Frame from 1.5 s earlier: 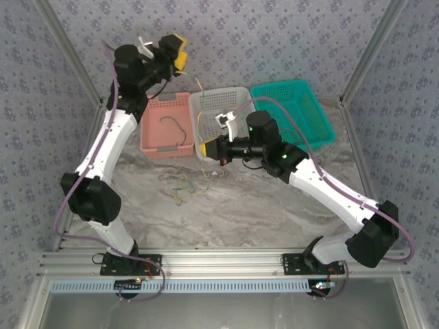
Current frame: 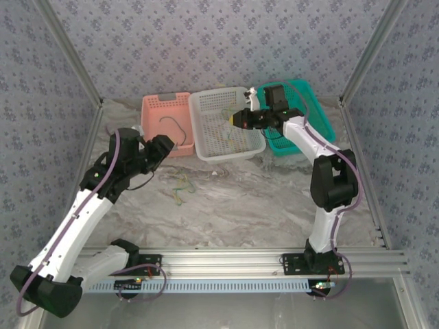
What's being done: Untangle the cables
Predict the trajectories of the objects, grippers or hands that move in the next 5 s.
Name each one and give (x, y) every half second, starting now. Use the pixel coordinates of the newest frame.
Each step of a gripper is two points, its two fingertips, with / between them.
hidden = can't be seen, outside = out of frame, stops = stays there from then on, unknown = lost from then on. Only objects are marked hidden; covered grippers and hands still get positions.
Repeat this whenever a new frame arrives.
yellow-green twisted cable: (182, 189) (182, 189) (182, 189) (182, 189) (182, 189) (182, 189) (182, 189) (183, 189) (185, 184) (181, 165) (190, 156)
robot's left gripper: (164, 153)/(172, 143) (162, 156)/(169, 147) (161, 158)/(168, 149) (159, 165)/(166, 155) (156, 174)/(165, 163) (157, 201)/(166, 188) (168, 184)/(167, 169) (179, 177)/(177, 165) (180, 173)/(180, 173) (177, 145)/(177, 145) (191, 125)/(191, 125)
robot's right gripper: (231, 122)/(231, 122) (232, 128)/(232, 128) (236, 127)/(239, 129) (240, 115)/(246, 118) (237, 123)/(243, 124) (217, 198)/(222, 195) (213, 200)/(219, 197) (215, 198)/(220, 195) (217, 198)/(221, 195) (223, 174)/(230, 173) (212, 140)/(219, 143)

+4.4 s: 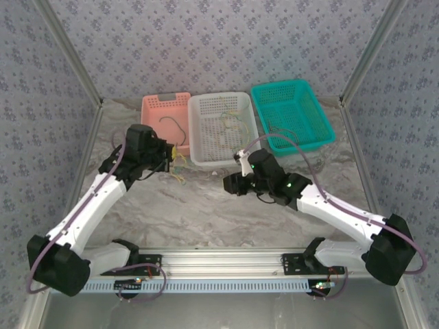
yellow-green twisted cable: (179, 167) (188, 158) (197, 149) (205, 142) (207, 142) (208, 141) (217, 138) (223, 132) (215, 129) (203, 130) (195, 120)
robot's left gripper: (174, 150)/(174, 150) (188, 127)/(188, 127) (200, 126)/(200, 126) (204, 128)/(204, 128) (204, 128)/(204, 128) (207, 130)/(207, 130) (207, 127)/(207, 127) (194, 128)/(194, 128) (168, 110)/(168, 110) (168, 66)/(168, 66) (179, 54)/(179, 54)
robot's right gripper: (223, 182)/(229, 181) (213, 144)/(219, 147) (209, 128)/(213, 131) (206, 140)/(211, 143) (213, 140)/(219, 143) (209, 136)/(210, 136) (242, 131)/(242, 131) (270, 128)/(270, 129) (262, 136)/(262, 136) (234, 186)/(234, 186) (211, 192)/(211, 192)

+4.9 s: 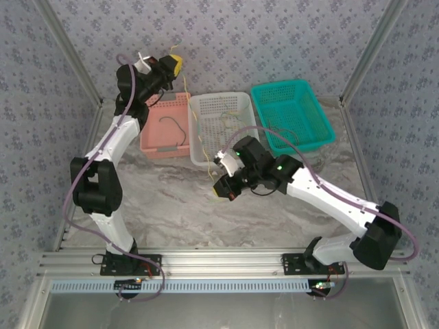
yellow-green twisted cable: (195, 122) (193, 113) (190, 104) (187, 95) (222, 127) (235, 112) (245, 99) (250, 89) (245, 81) (232, 79) (235, 84)
robot's left gripper: (178, 57)/(178, 57) (183, 37)/(183, 37) (183, 36)/(180, 27) (152, 33)/(154, 9) (174, 57)/(181, 40) (183, 115)/(195, 105) (216, 138)/(223, 135) (218, 153)/(226, 145) (203, 148)/(207, 133) (216, 148)/(216, 146) (211, 160)/(211, 160)
robot's right gripper: (214, 193)/(214, 193) (199, 185)/(199, 184) (205, 187)/(205, 187) (213, 176)/(213, 176) (221, 165)/(221, 165) (231, 149)/(231, 149) (233, 141)/(234, 141) (236, 136)/(236, 136) (229, 139)/(230, 139) (218, 140)/(218, 140) (223, 143)/(223, 143)

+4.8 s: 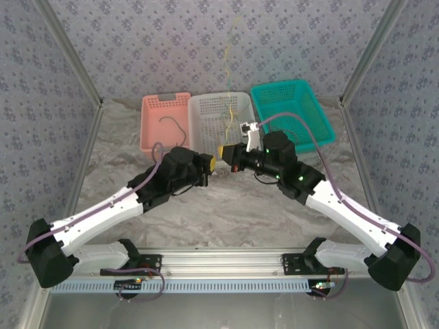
yellow-green twisted cable: (229, 89) (245, 75) (255, 72) (262, 95) (233, 137) (230, 144) (228, 149) (229, 150) (231, 152) (233, 152) (226, 144)
robot's left gripper: (214, 159)/(214, 159) (210, 155)/(210, 155) (198, 164)/(196, 151) (154, 157)/(153, 140) (208, 114)/(217, 96) (208, 121)/(221, 110) (213, 124)/(216, 121) (221, 119)/(221, 118) (220, 132)/(220, 132) (220, 138)/(221, 138) (213, 135)/(213, 135)
robot's right gripper: (220, 148)/(221, 147) (225, 134)/(225, 134) (231, 108)/(232, 108) (241, 147)/(242, 147) (232, 170)/(232, 170) (230, 170)/(230, 170) (229, 170)/(229, 170) (237, 163)/(238, 163) (238, 159)/(239, 159) (240, 162)/(240, 162) (239, 153)/(239, 153)

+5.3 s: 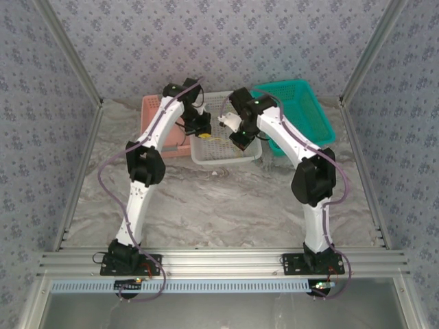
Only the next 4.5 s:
robot's left gripper: (209, 137)/(209, 137) (205, 137)/(205, 137) (201, 143)/(207, 141) (196, 143)/(210, 140) (194, 132)/(207, 128) (151, 140)/(175, 131) (101, 186)/(129, 177) (107, 186)/(131, 177) (117, 161)/(140, 156) (119, 161)/(142, 156)
robot's right gripper: (239, 145)/(239, 144) (235, 136)/(235, 135) (232, 146)/(237, 138) (229, 147)/(237, 137) (233, 138)/(245, 130) (270, 138)/(295, 137) (309, 177)/(336, 185) (315, 177)/(339, 187) (302, 162)/(325, 167) (294, 151)/(318, 153)

